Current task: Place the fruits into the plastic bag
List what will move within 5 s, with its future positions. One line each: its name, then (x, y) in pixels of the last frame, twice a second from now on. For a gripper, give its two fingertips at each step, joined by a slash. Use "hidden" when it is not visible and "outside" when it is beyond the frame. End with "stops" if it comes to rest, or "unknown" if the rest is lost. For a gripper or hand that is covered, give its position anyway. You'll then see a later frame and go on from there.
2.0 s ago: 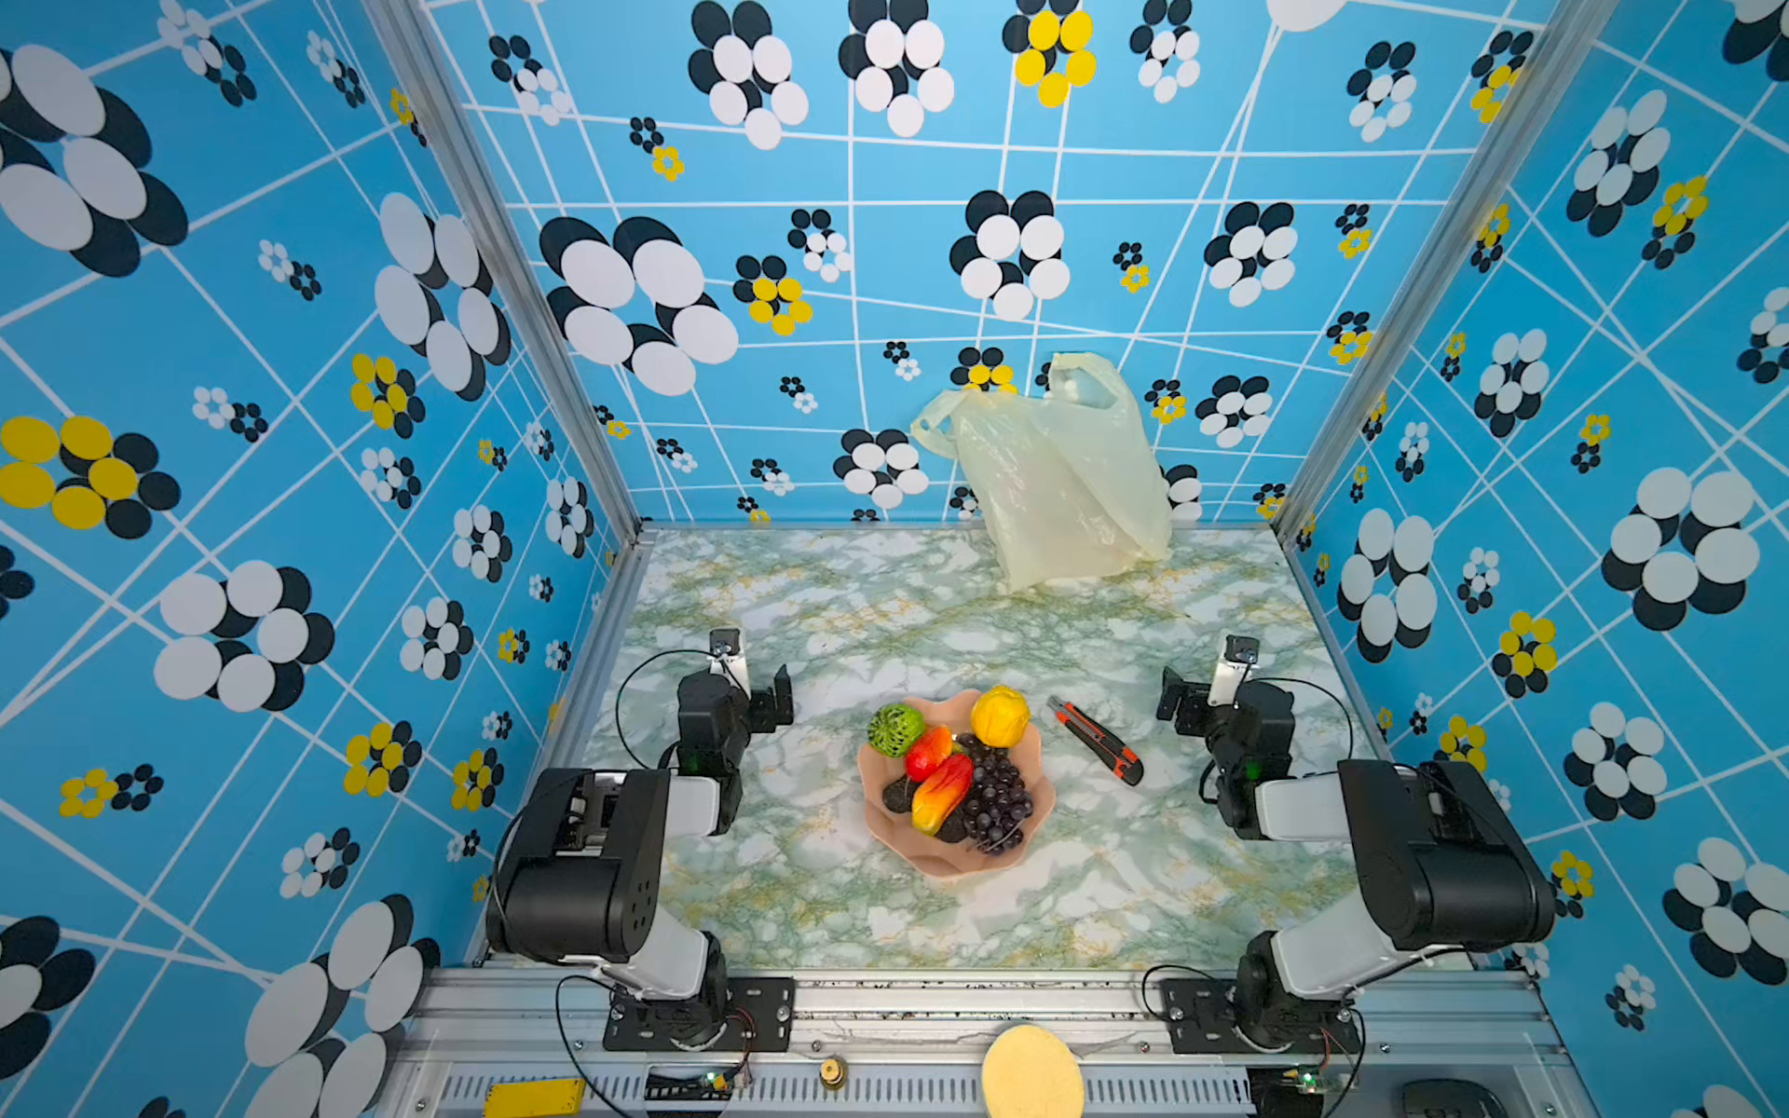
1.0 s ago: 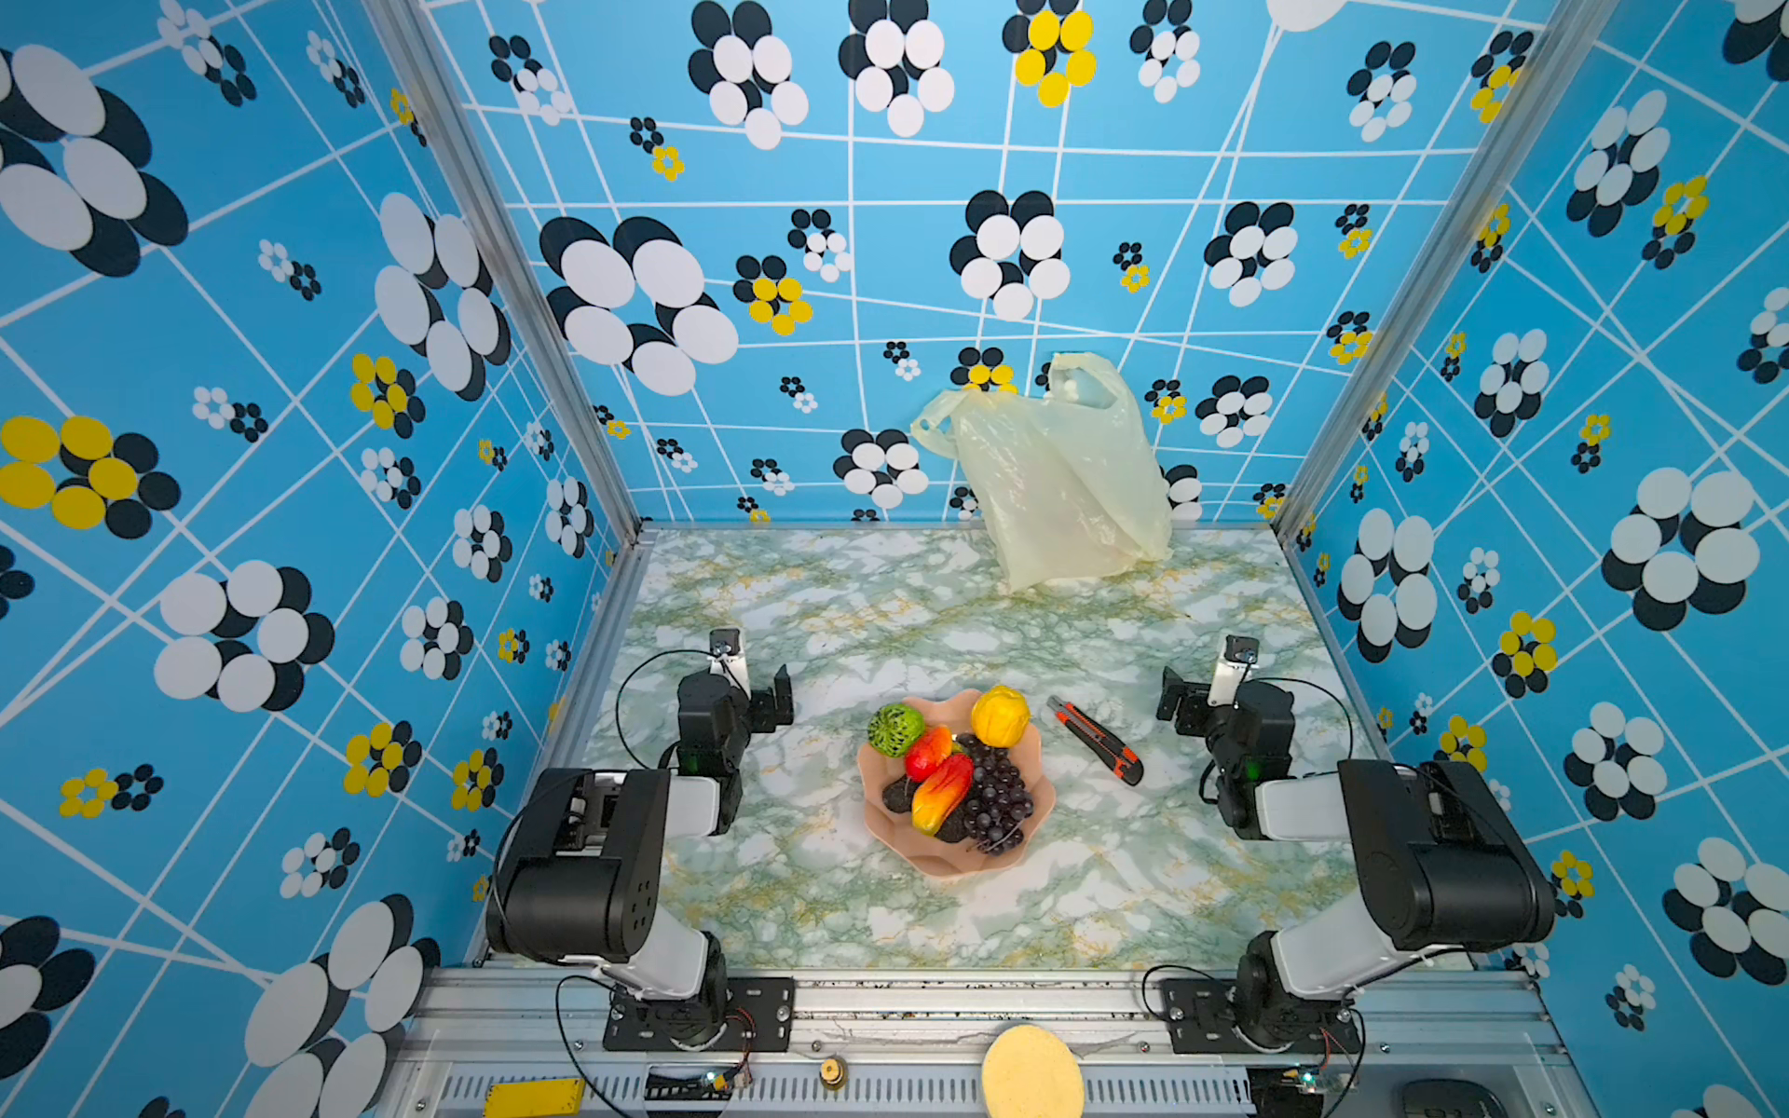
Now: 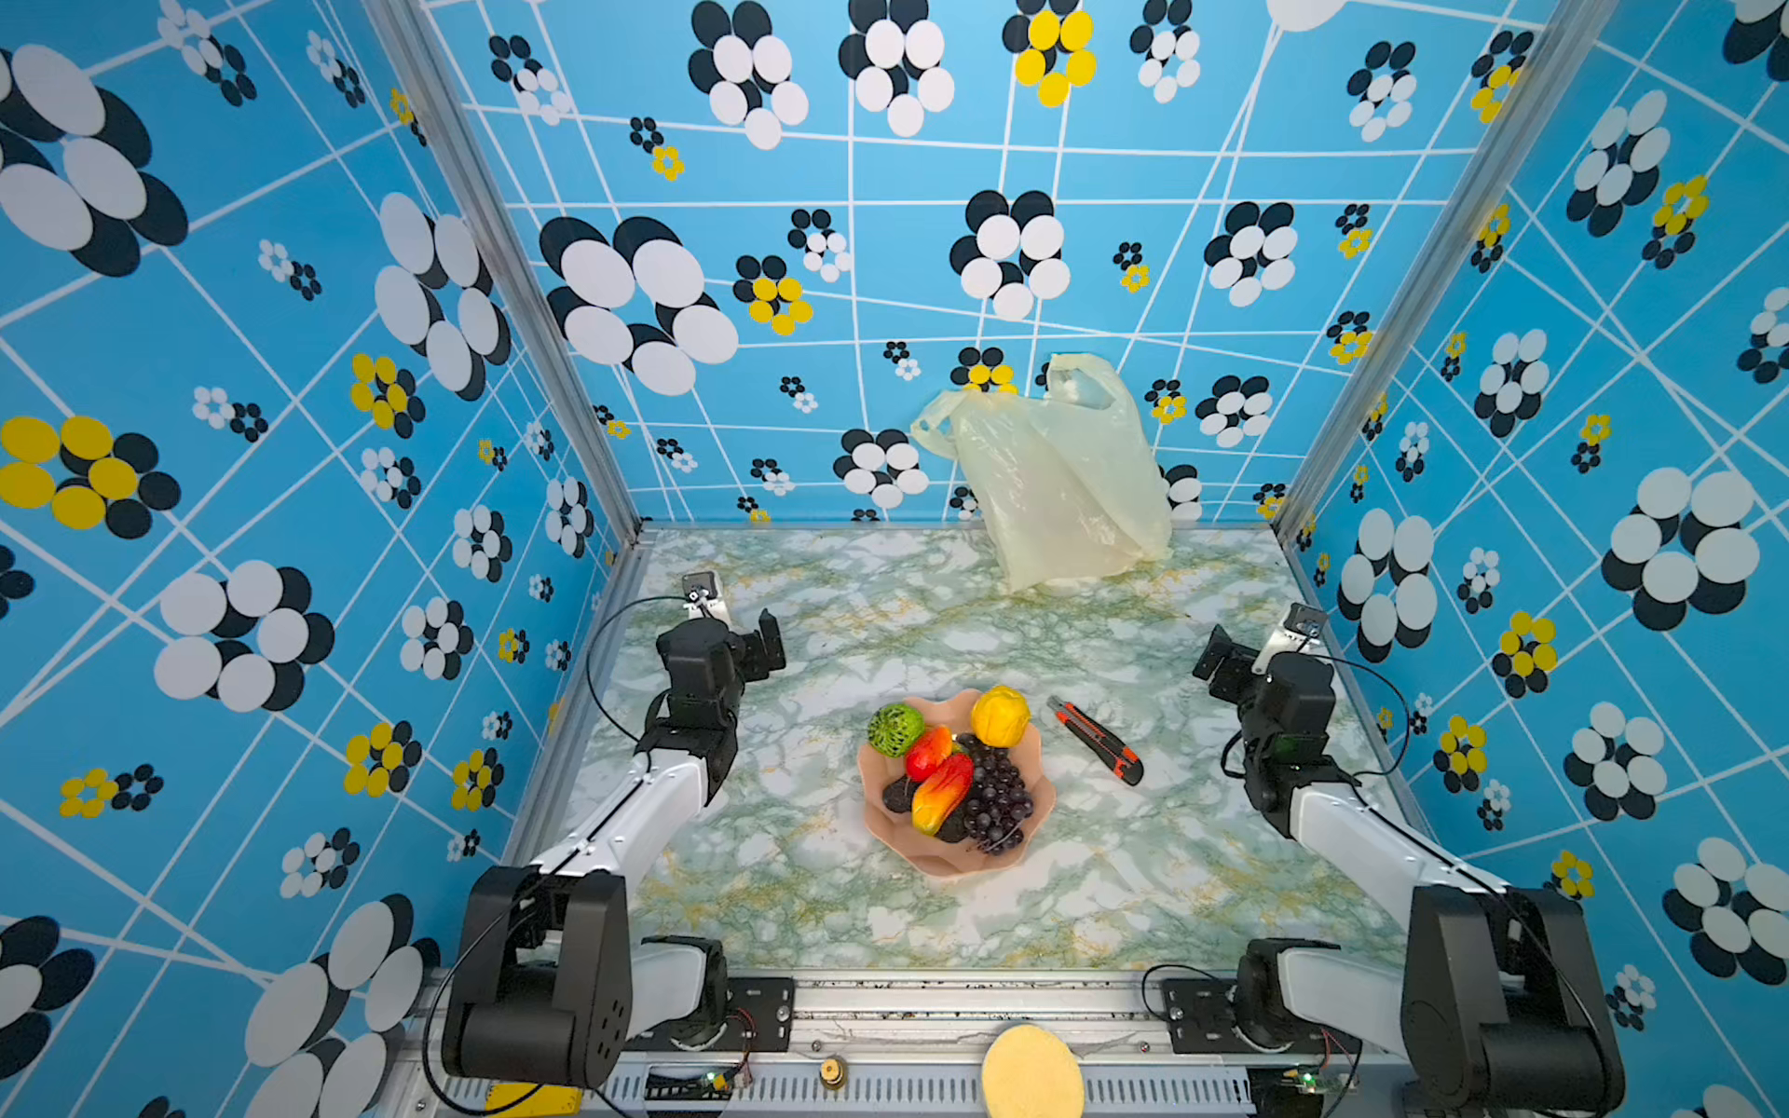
pale yellow plastic bag: (1062, 475) (1062, 475) (1062, 475) (1058, 484) (1061, 500) (1078, 439) (1045, 496) (1034, 553) (1032, 553) (1029, 553) (1017, 565)
robot's left gripper: (696, 619)/(767, 610) (745, 579)/(807, 565) (801, 562)/(845, 534) (818, 574)/(857, 542) (819, 586)/(854, 550) (860, 569)/(880, 524) (899, 551)/(894, 498) (893, 596)/(889, 537) (882, 605)/(877, 545) (874, 602)/(869, 561) (853, 584)/(852, 574)
robot's right gripper: (1218, 629)/(1290, 653) (1194, 565)/(1256, 595) (1149, 454)/(1198, 485) (1102, 460)/(1147, 476) (1110, 476)/(1111, 477) (1130, 435)/(1132, 435) (1080, 517)/(1081, 516) (1074, 552)/(1076, 551) stops

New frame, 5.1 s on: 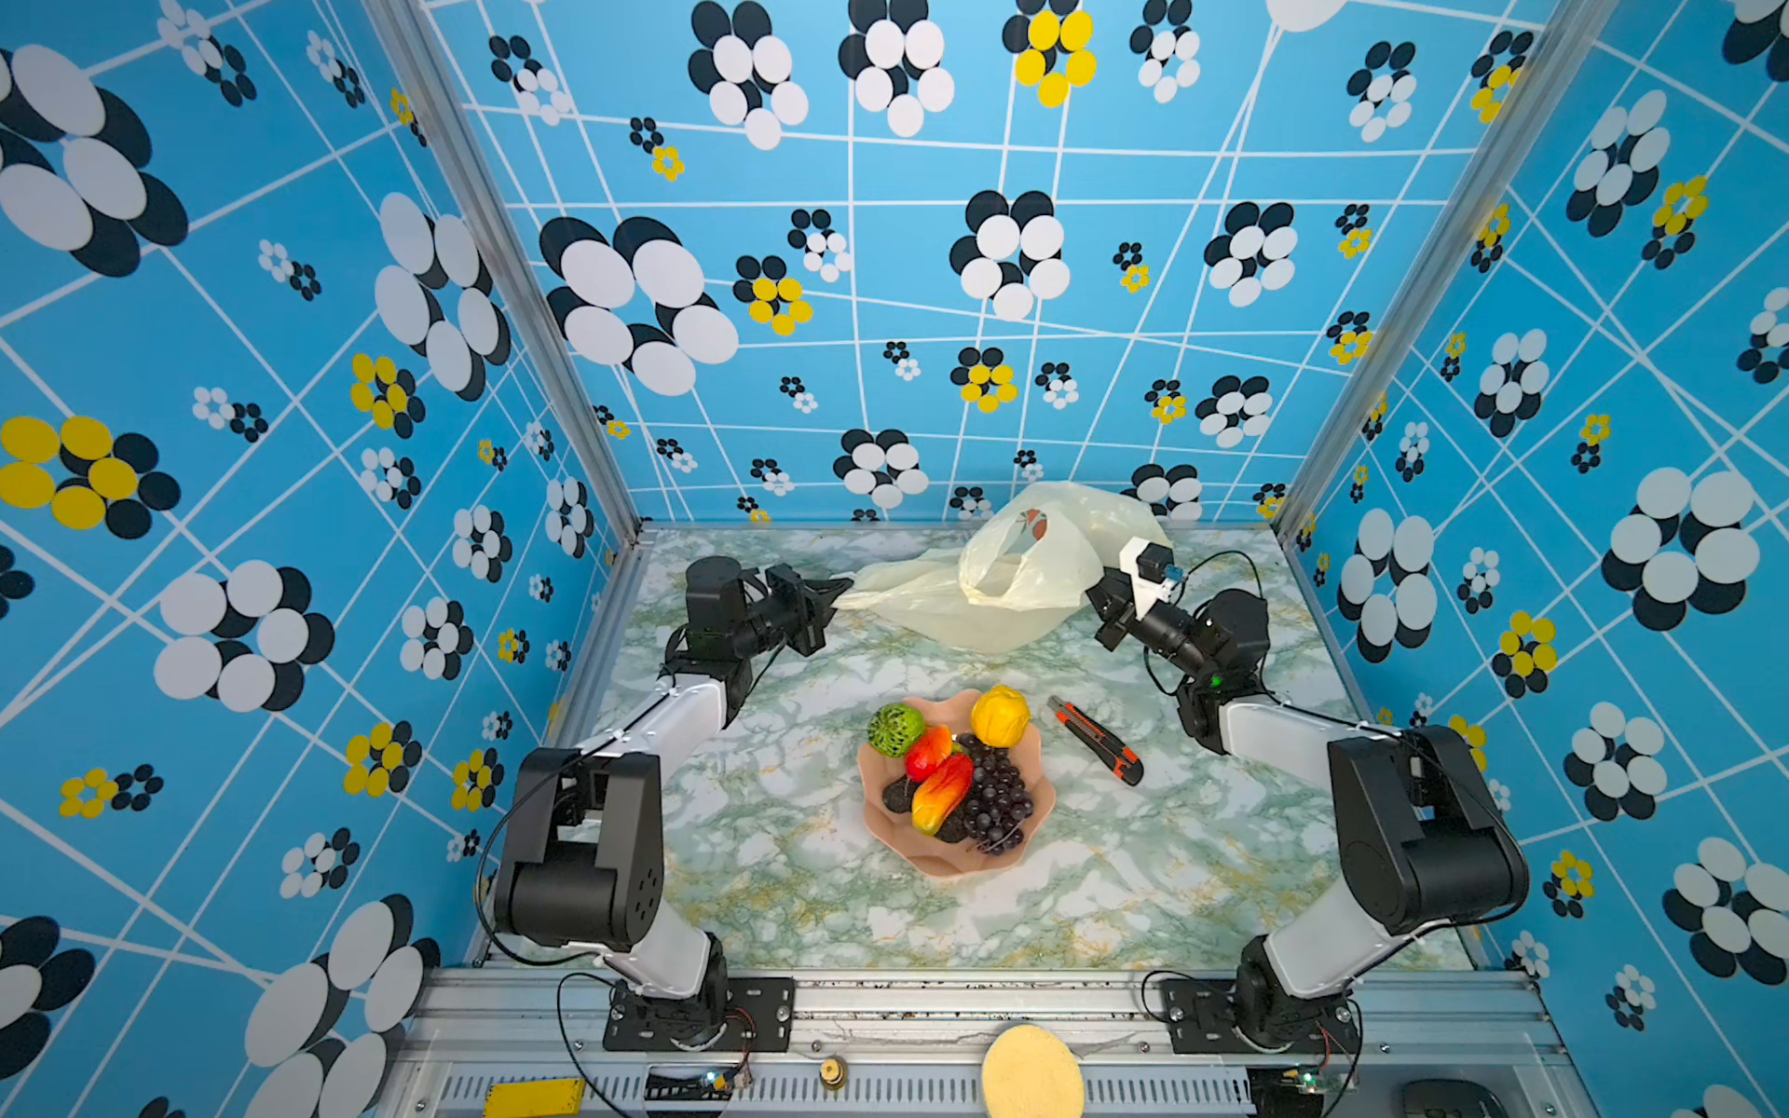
pale yellow plastic bag: (1015, 567) (1009, 569) (1011, 571) (1020, 572) (1034, 569) (1057, 573) (1057, 573) (1061, 578) (1037, 573) (992, 394) (979, 451)
robot's left gripper: (851, 582)/(851, 581) (848, 583)/(848, 583) (863, 569)/(864, 569) (892, 540)/(892, 540) (929, 538)/(929, 538) (950, 544)/(950, 544) (950, 540)/(950, 540) (953, 544)/(953, 544) (924, 515)/(924, 514) (918, 408)/(918, 408) (866, 624)/(866, 624)
robot's right gripper: (1072, 565)/(1073, 563) (1068, 568)/(1074, 562) (1062, 572)/(1097, 547) (1085, 552)/(1129, 549) (1110, 565)/(1160, 581) (1100, 538)/(1171, 533) (1137, 527)/(1222, 519) (1121, 489)/(1163, 483) (1104, 483)/(1106, 483) (1069, 360)/(1071, 360) (1031, 635)/(1033, 635)

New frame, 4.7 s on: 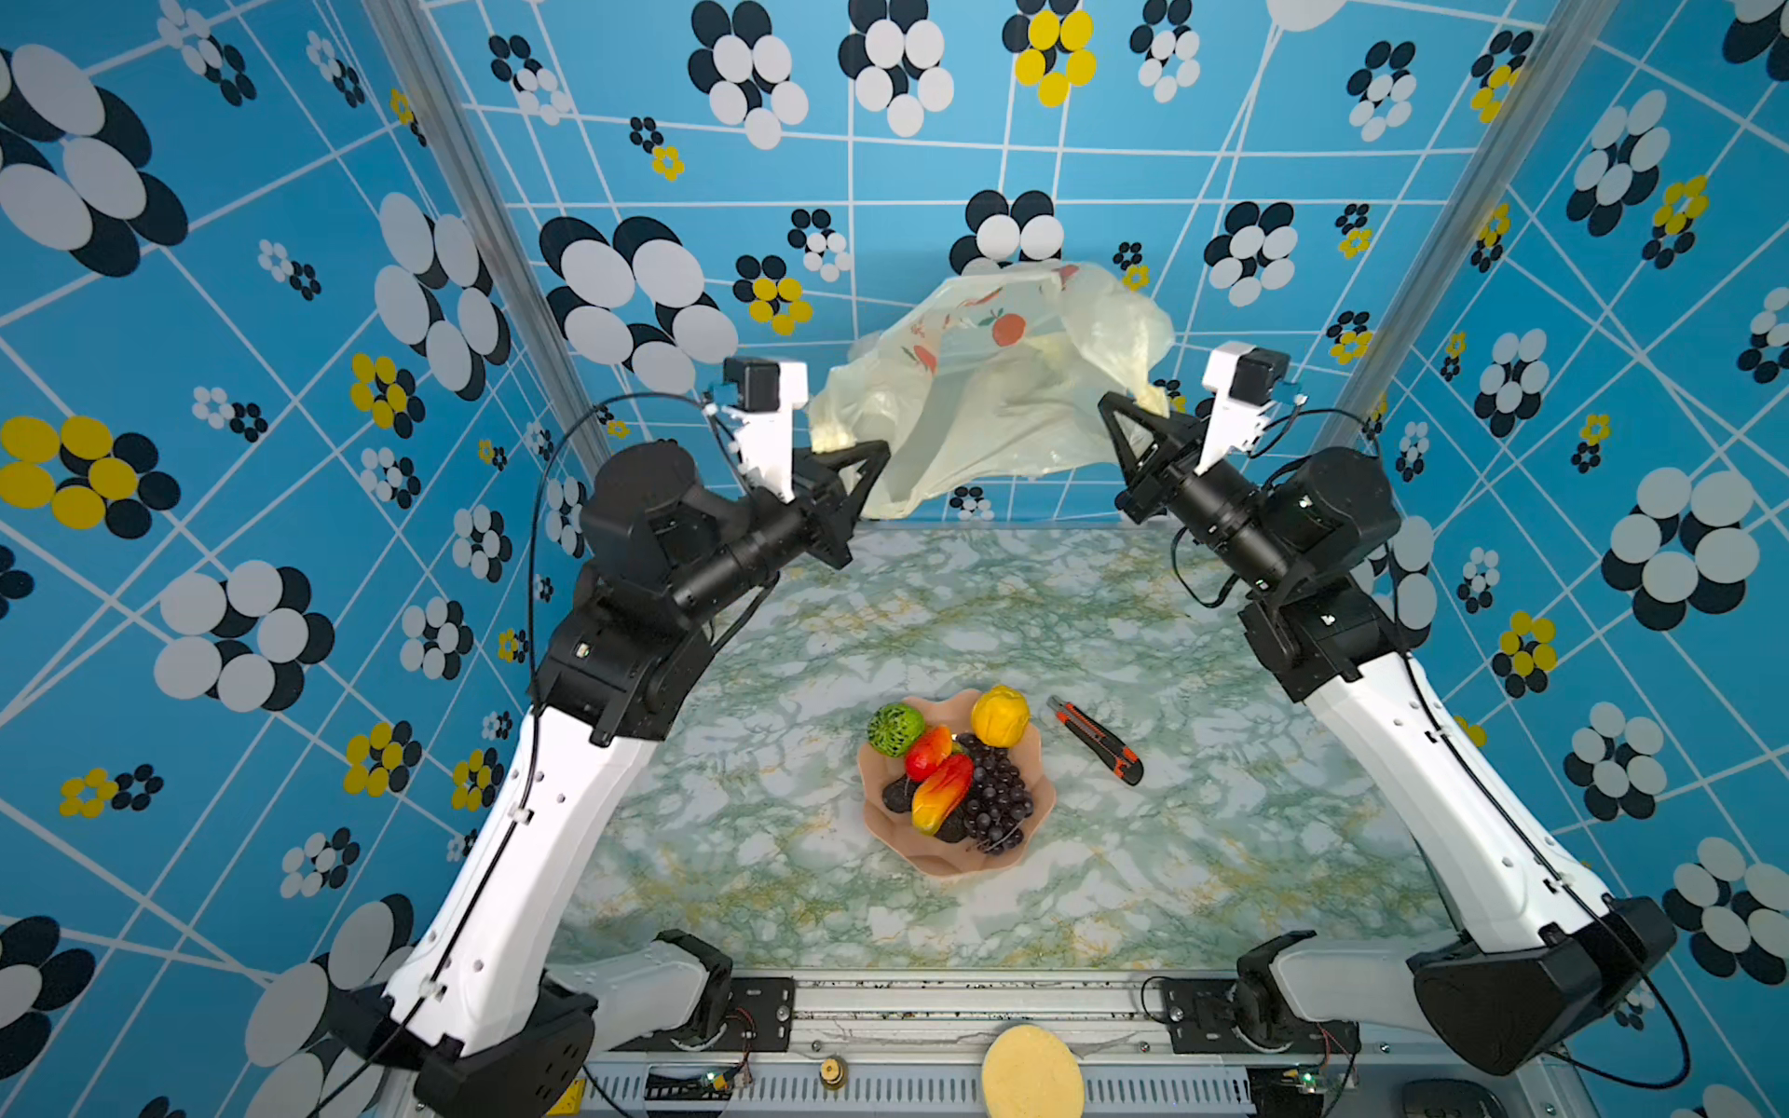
pale yellow plastic bag: (992, 386) (970, 495) (953, 578) (958, 579) (962, 579) (965, 581) (976, 527) (933, 377) (915, 571) (898, 543) (881, 514)
robot's left gripper: (900, 459)/(901, 460) (876, 623)/(876, 623) (874, 596)/(875, 596) (877, 598)/(877, 598) (875, 602)/(875, 602) (877, 595)/(878, 595) (890, 524)/(890, 524) (877, 522)/(878, 522) (886, 629)/(887, 629) (846, 547)/(846, 547) (815, 583)/(815, 583)
robot's right gripper: (1097, 404)/(1098, 403) (1026, 588)/(1027, 588) (1006, 570)/(1042, 574) (1032, 564)/(1076, 557) (1037, 563)/(1075, 556) (1060, 533)/(1061, 533) (1015, 447)/(1016, 447) (1026, 448)/(1027, 447) (987, 605)/(988, 604) (960, 504)/(961, 504) (969, 475)/(971, 474)

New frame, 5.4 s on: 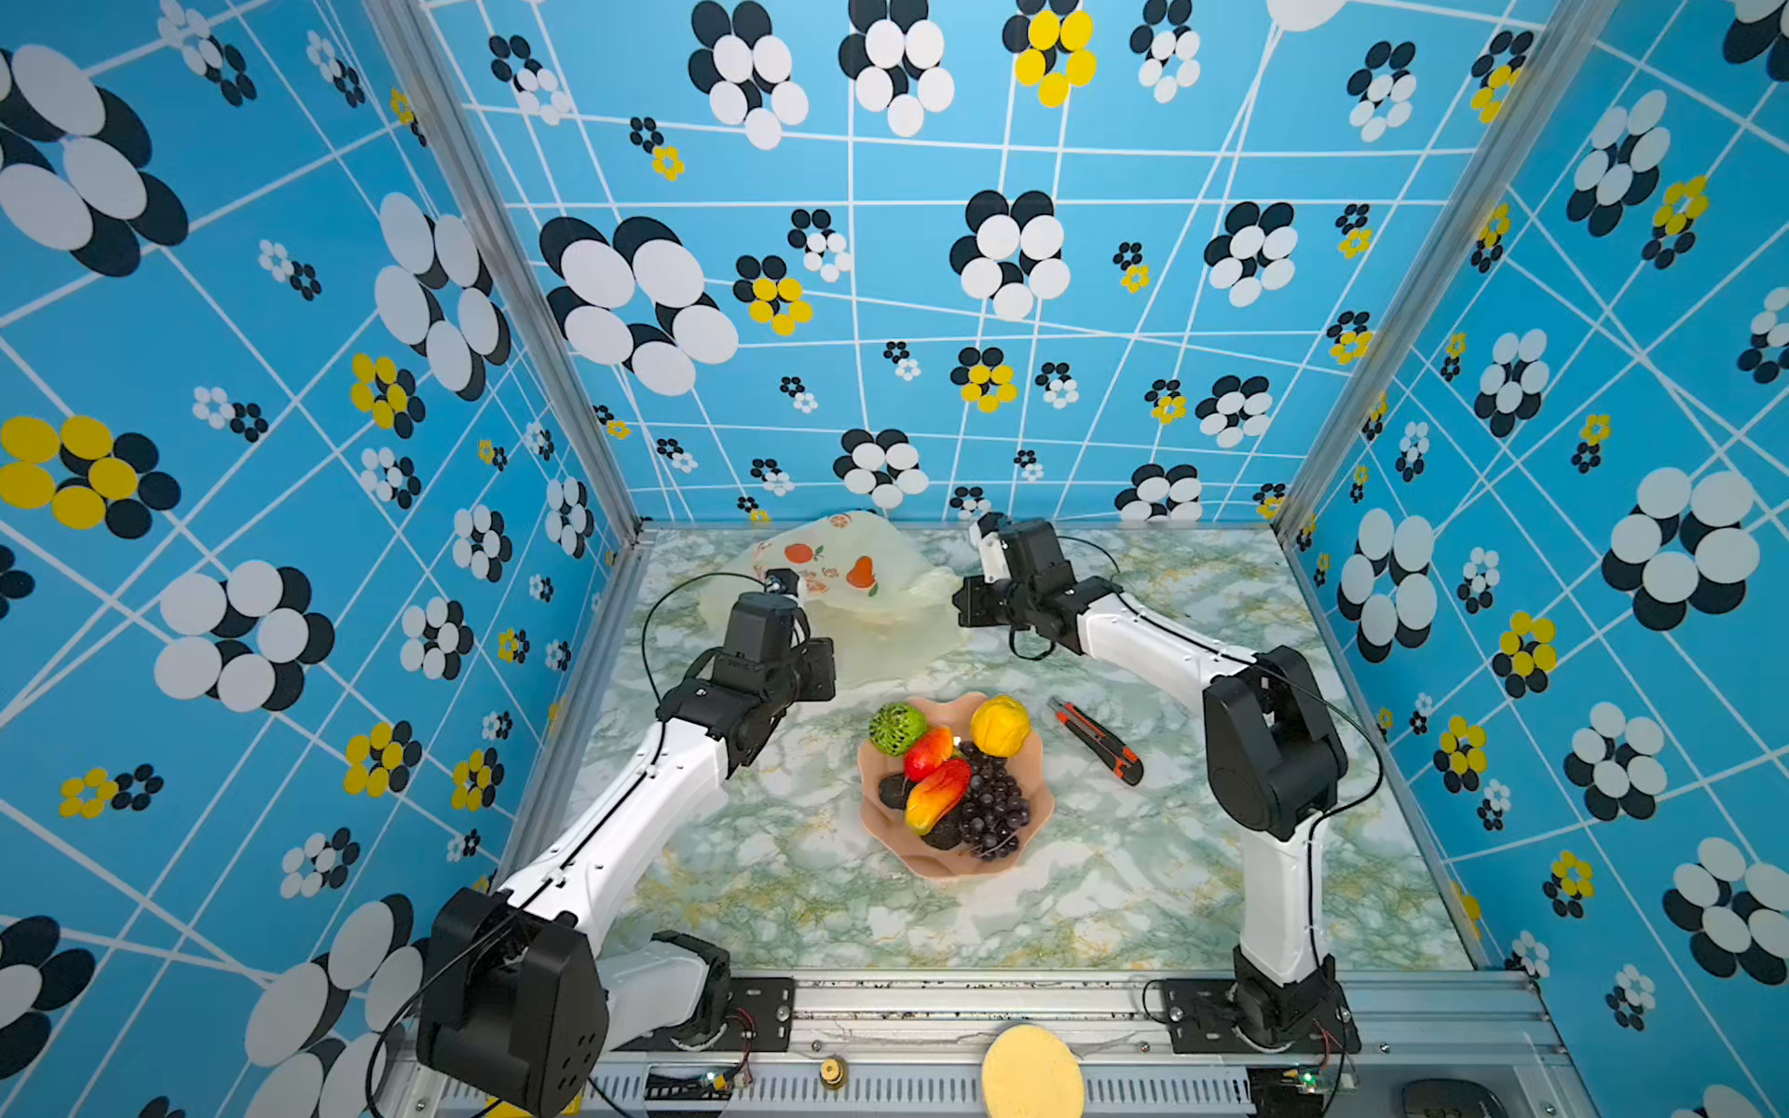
robot's left gripper: (822, 651)/(822, 651) (830, 647)/(831, 647) (851, 657)/(851, 657) (867, 656)/(867, 656) stops
robot's right gripper: (954, 598)/(956, 598) (953, 568)/(955, 568) (969, 580)/(997, 586) (975, 571)/(1025, 581) (1025, 549)/(1083, 557) (1048, 563)/(1105, 569) (1027, 634)/(1087, 632) (1013, 684)/(1071, 682) (986, 709)/(1048, 703) (976, 706)/(1036, 696) (928, 667)/(972, 636)

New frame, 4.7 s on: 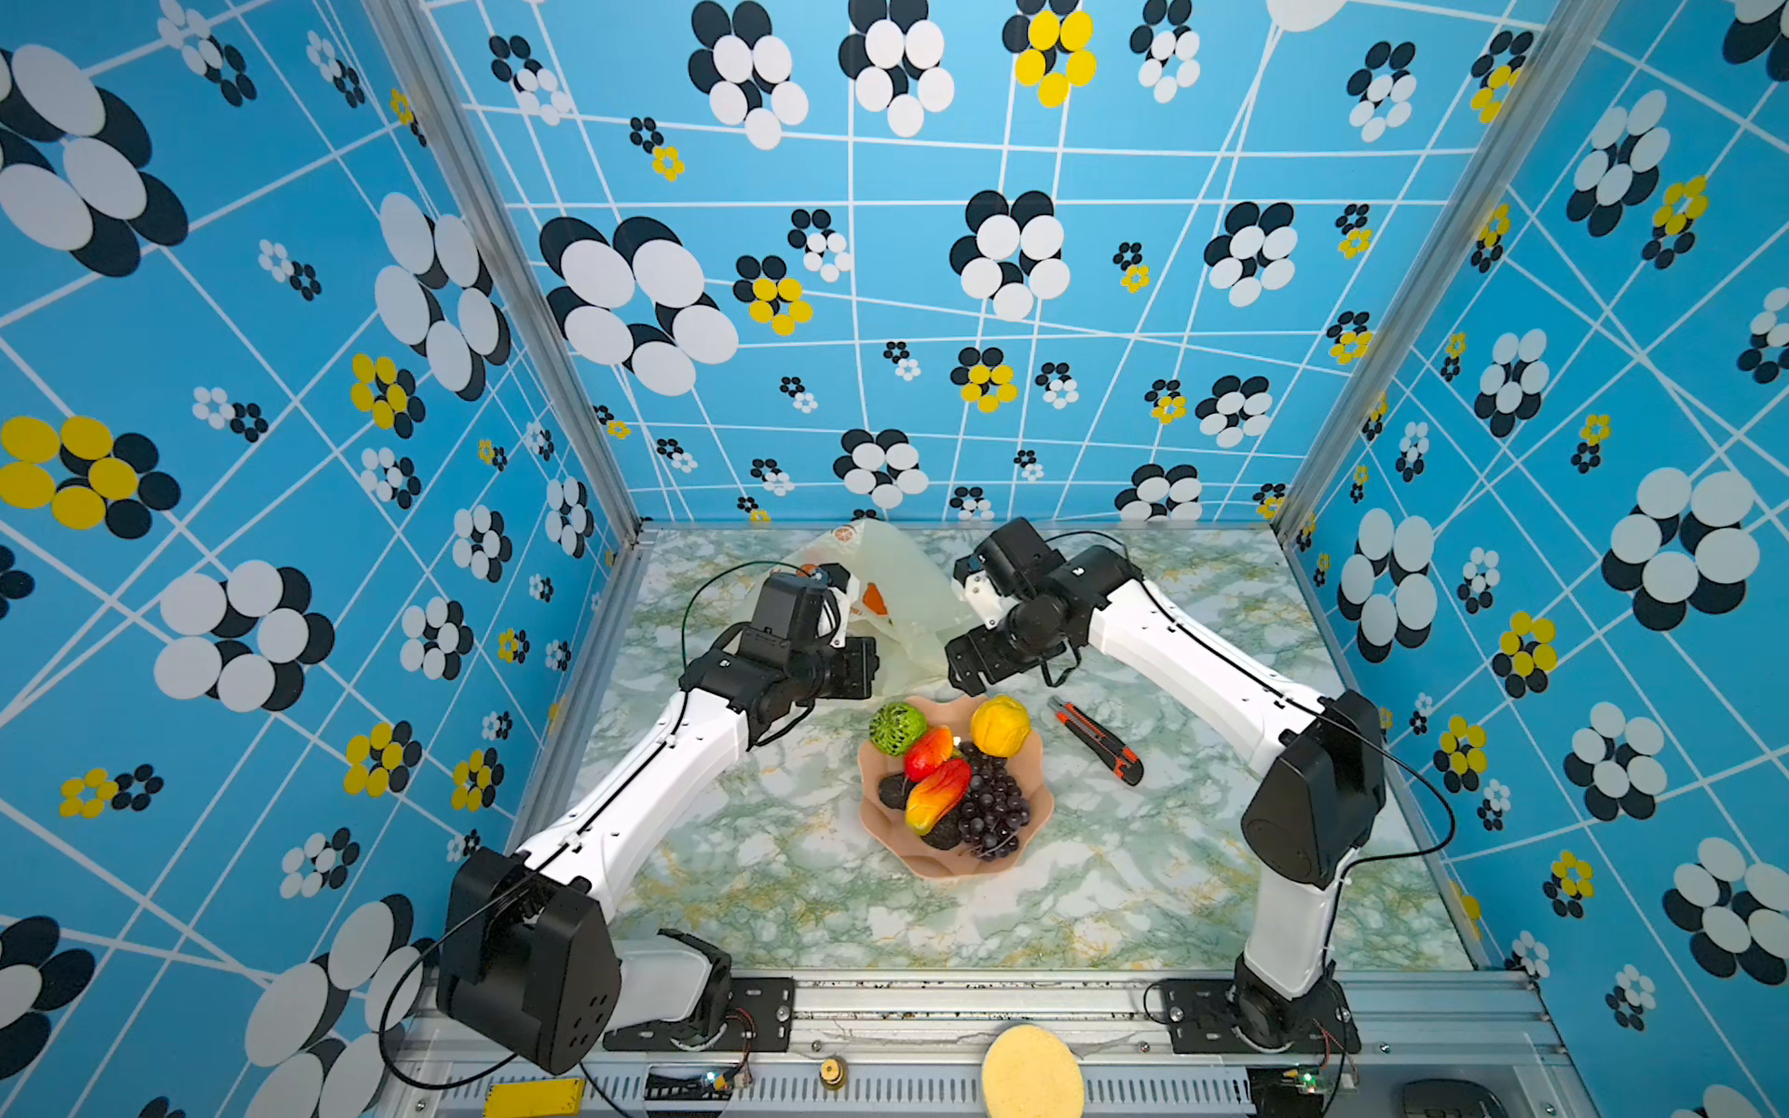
robot's left gripper: (880, 661)/(880, 661) (880, 659)/(880, 659) (874, 664)/(874, 664) (858, 669)/(858, 669) (834, 634)/(835, 634) (873, 659)/(874, 659) (878, 660)/(879, 660) (862, 706)/(862, 706) (857, 696)/(857, 696) (864, 674)/(864, 674) (866, 666)/(866, 666)
robot's right gripper: (954, 681)/(1010, 654) (920, 667)/(951, 647) (941, 612)/(942, 613) (989, 503)/(989, 504) (982, 517)/(982, 518) (983, 587)/(984, 588) (989, 598)/(989, 600) (992, 610)/(992, 611) (992, 603)/(992, 605) (983, 587)/(985, 594) (980, 577)/(992, 606)

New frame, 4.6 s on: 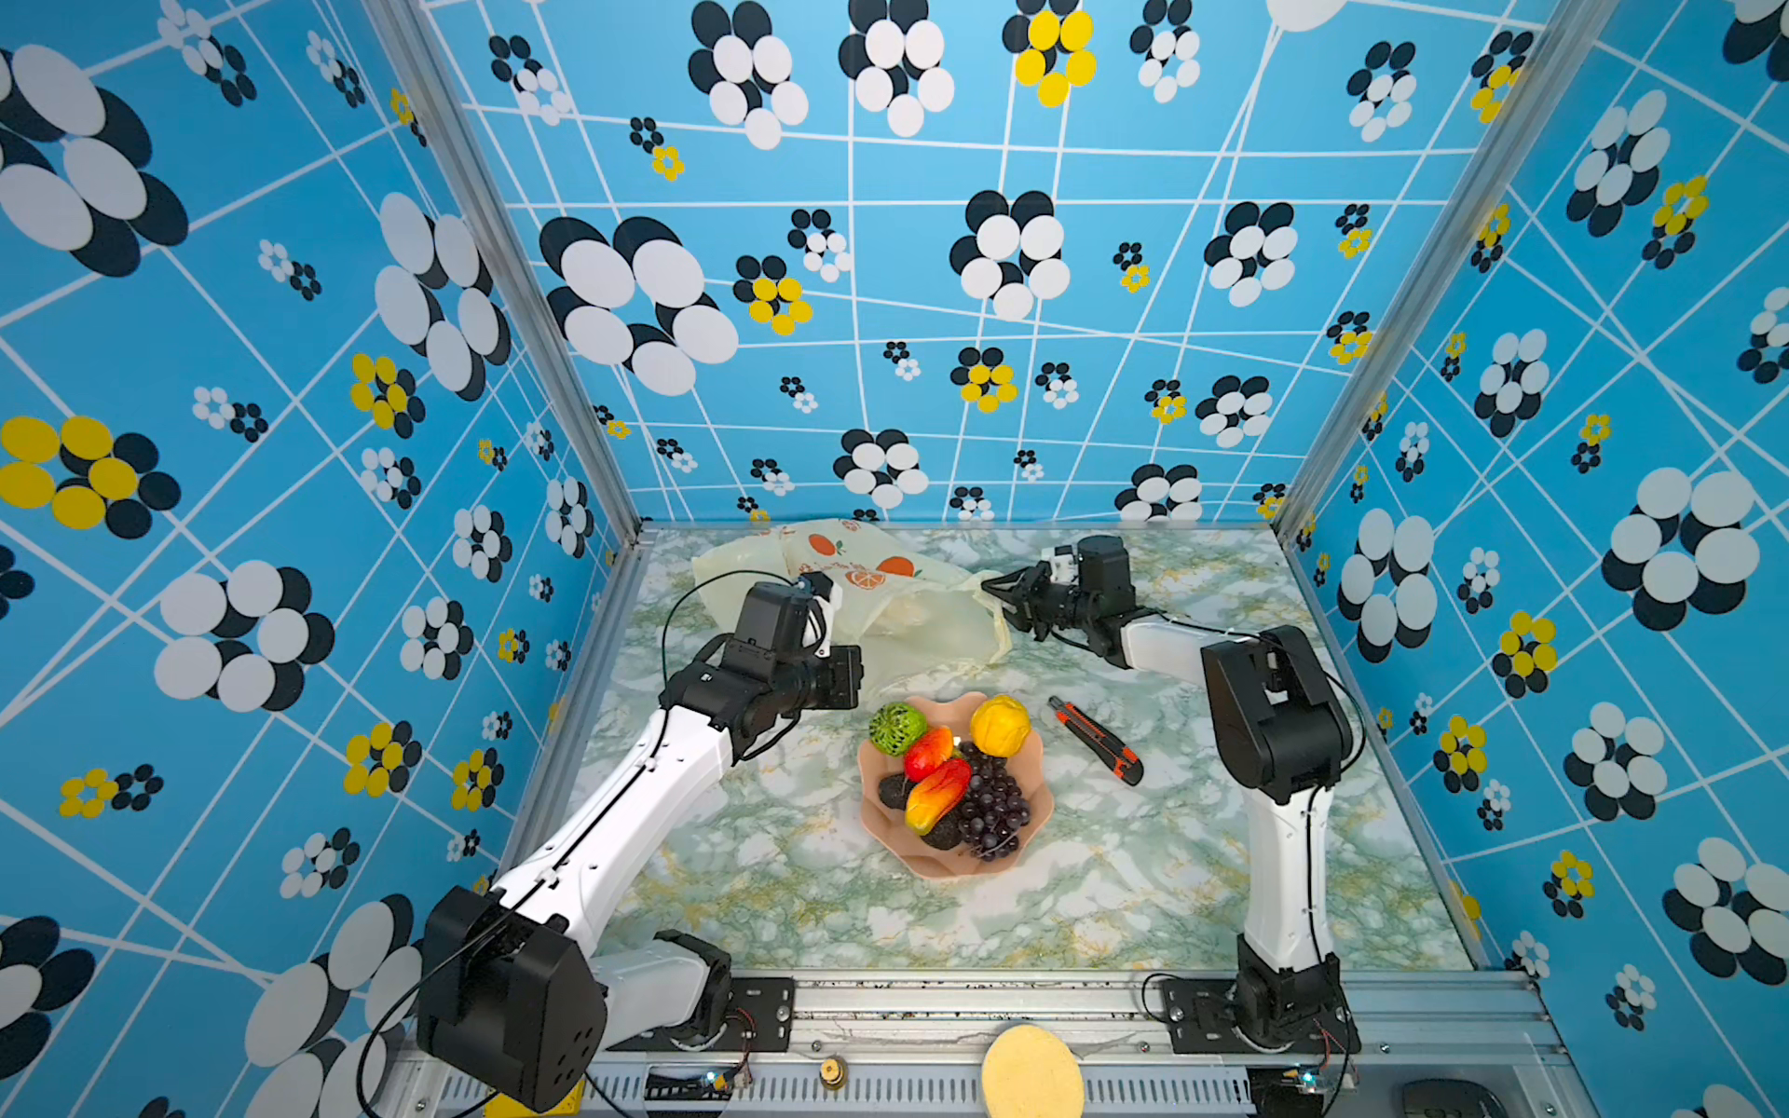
yellow lemon: (1001, 727) (1001, 727) (1001, 727) (1001, 727) (1001, 727) (1001, 727) (1001, 727) (992, 713) (970, 680) (926, 649) (887, 658)
robot's right gripper: (982, 584)/(986, 598) (984, 572)/(996, 604) (1005, 569)/(1029, 605) (1042, 585)/(1086, 606) (1016, 650)/(1071, 657) (994, 683)/(1051, 686) (980, 712)/(1038, 709) (975, 725)/(1026, 720) (978, 716)/(1018, 712) (899, 611)/(933, 615) (867, 652)/(899, 656)

